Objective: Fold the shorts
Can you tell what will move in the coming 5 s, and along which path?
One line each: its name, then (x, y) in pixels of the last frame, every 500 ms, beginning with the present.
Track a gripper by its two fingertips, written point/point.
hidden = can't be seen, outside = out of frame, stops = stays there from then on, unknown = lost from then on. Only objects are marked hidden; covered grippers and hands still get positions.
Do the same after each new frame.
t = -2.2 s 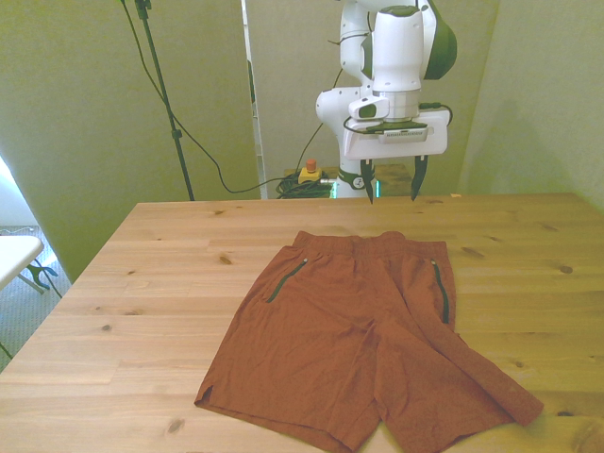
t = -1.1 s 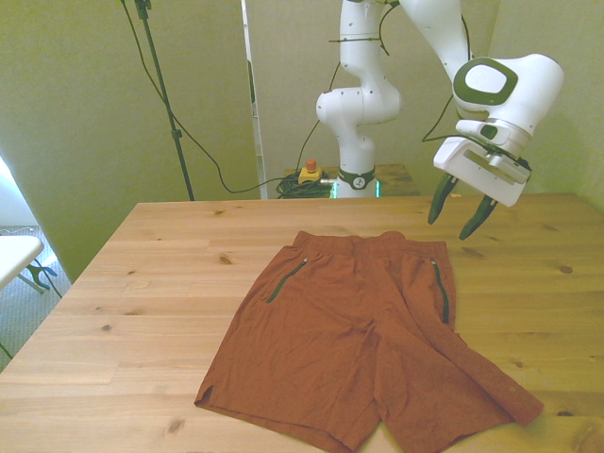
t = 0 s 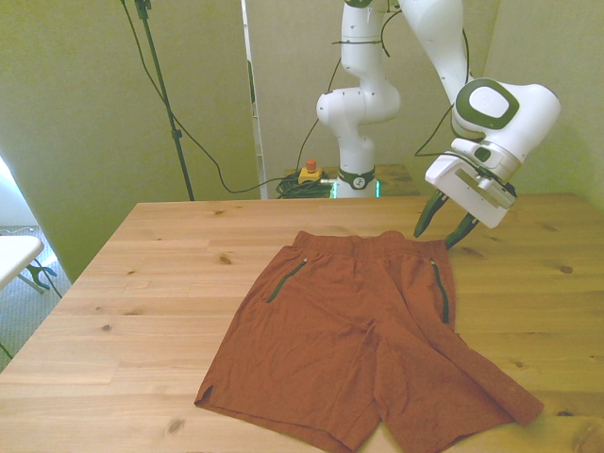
rust-brown shorts: (362, 348) (362, 347) (362, 347) (361, 341) (360, 332) (336, 325) (318, 321) stops
gripper: (417, 233)/(442, 249) (422, 239)/(435, 248) (424, 244)/(427, 246) (405, 223)/(405, 223) (385, 191)/(385, 191) (312, 180)/(312, 180) (271, 224)/(271, 224) (261, 228)/(273, 234) (243, 214)/(267, 229) (248, 163)/(284, 185) (361, 177)/(394, 198)

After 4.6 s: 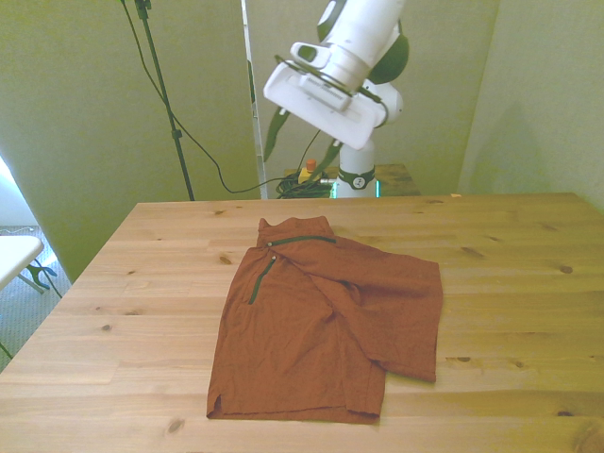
rust-brown shorts: (316, 320) (316, 320) (316, 320) (316, 320) (316, 320) (316, 320) (316, 320) (310, 324) (300, 331) stops
gripper: (271, 161)/(309, 183) (379, 185)/(410, 205) (432, 237)/(454, 251) (409, 250)/(432, 265) (405, 265)/(432, 280) (408, 277)/(425, 286) (417, 285)/(423, 288) (413, 280)/(413, 280) (273, 281)/(273, 281) (214, 322)/(214, 322) (196, 330)/(198, 332)

